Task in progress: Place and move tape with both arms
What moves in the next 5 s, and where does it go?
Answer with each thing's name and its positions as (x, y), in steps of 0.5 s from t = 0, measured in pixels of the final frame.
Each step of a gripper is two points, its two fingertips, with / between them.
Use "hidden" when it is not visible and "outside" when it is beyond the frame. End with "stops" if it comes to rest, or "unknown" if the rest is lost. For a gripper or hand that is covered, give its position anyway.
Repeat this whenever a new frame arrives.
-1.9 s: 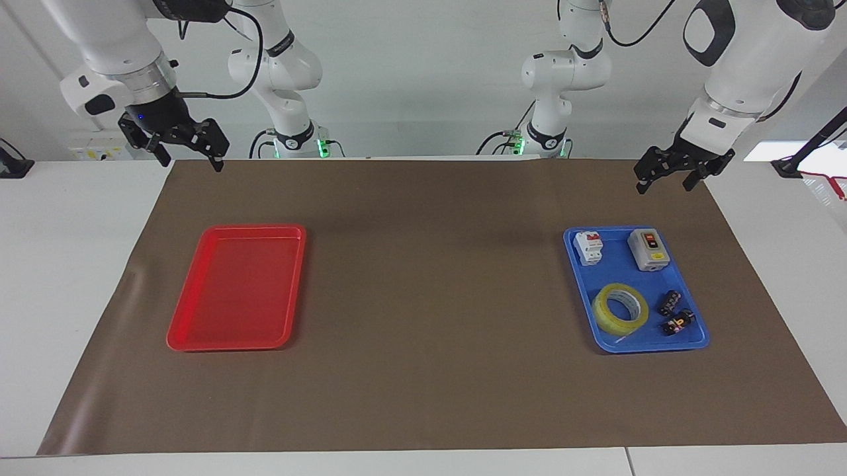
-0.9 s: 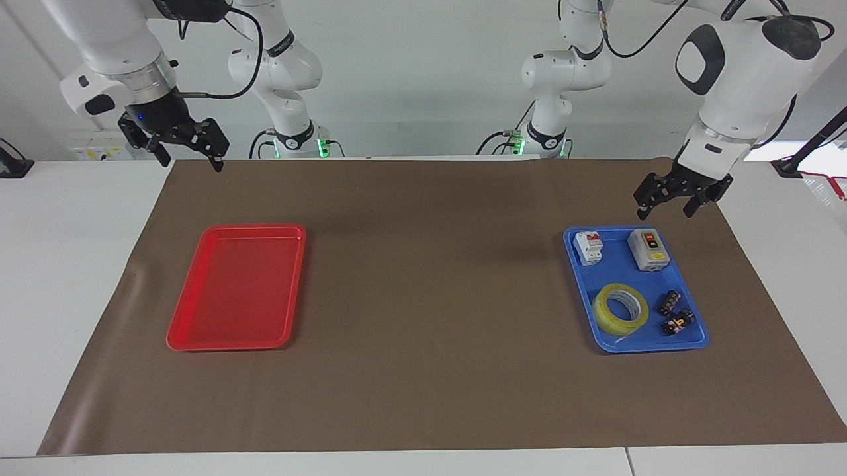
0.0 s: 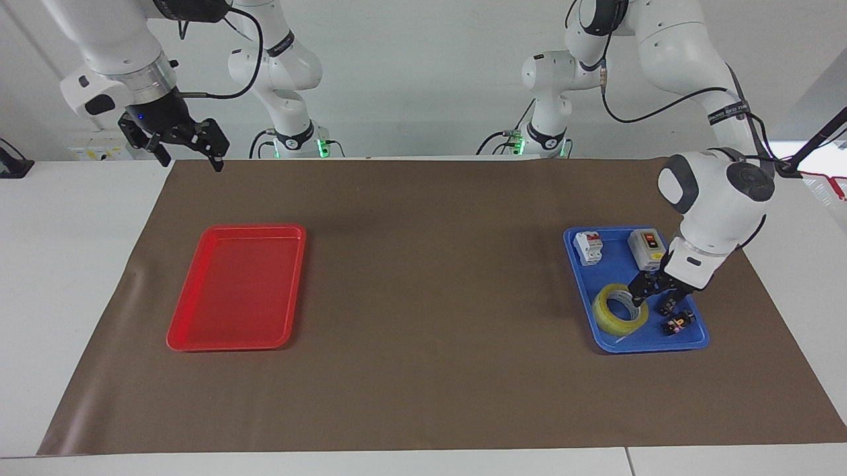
yellow tape roll: (621, 309) (621, 309) (621, 309) (631, 299) (550, 289) (464, 276) (429, 273) stops
robot's left gripper: (637, 302)/(675, 298) (624, 313)/(659, 309) (634, 313)/(645, 312) (645, 298)/(654, 297) (566, 287)/(575, 285) (467, 269)/(476, 267) (439, 271)/(447, 269) (443, 272)/(464, 267) (524, 239)/(562, 230) (624, 205)/(666, 198) (638, 195)/(680, 190)
robot's right gripper: (168, 163)/(217, 168) (168, 163)/(217, 168) (168, 163)/(217, 168) (168, 163)/(217, 168) (168, 163)/(217, 168) (168, 163)/(217, 168) (168, 163)/(217, 168) (168, 163)/(217, 168) (168, 163)/(217, 168) (172, 164)/(221, 169) (261, 194)/(309, 193)

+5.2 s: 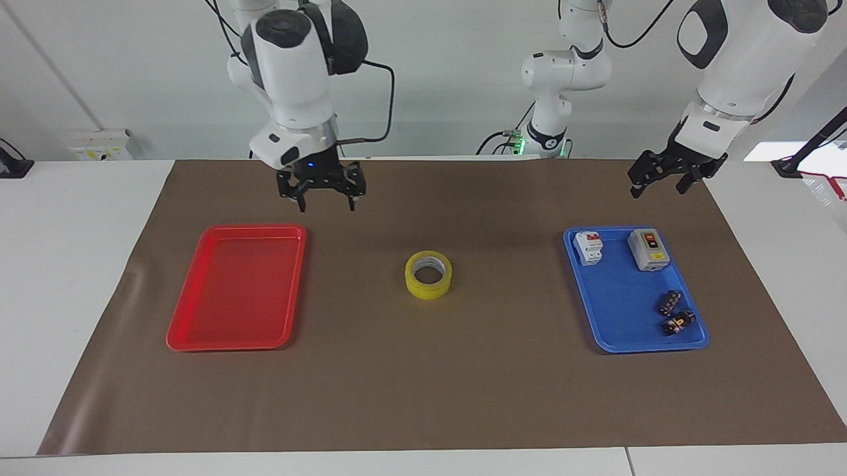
yellow tape roll: (427, 275) (427, 275) (427, 275) (427, 275) (424, 275) (416, 275) (347, 281) (259, 283) (244, 279) stops
robot's left gripper: (639, 194)/(681, 189) (657, 191)/(699, 186) stops
robot's right gripper: (306, 210)/(351, 209) (367, 248)/(407, 245) (392, 269)/(429, 266) (391, 279)/(426, 275) (394, 281)/(422, 278) (396, 282)/(404, 282) (306, 278)/(316, 278) (223, 289)/(233, 289) stops

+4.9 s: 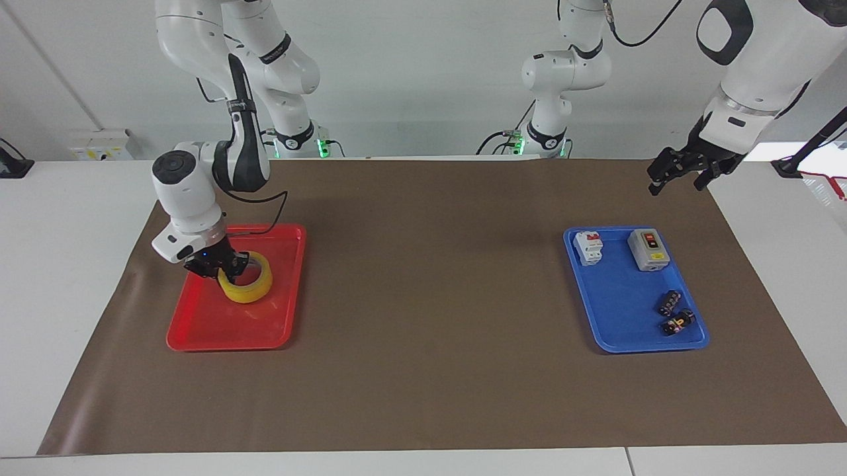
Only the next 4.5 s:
robot's right gripper: (222, 284)/(231, 284) (208, 286)/(235, 285) (186, 265)/(231, 269) (179, 217)/(226, 226) (161, 177)/(209, 188) (159, 177)/(205, 189) (166, 164)/(213, 173) (166, 159)/(213, 168) (166, 148)/(215, 156) (166, 152)/(215, 159)

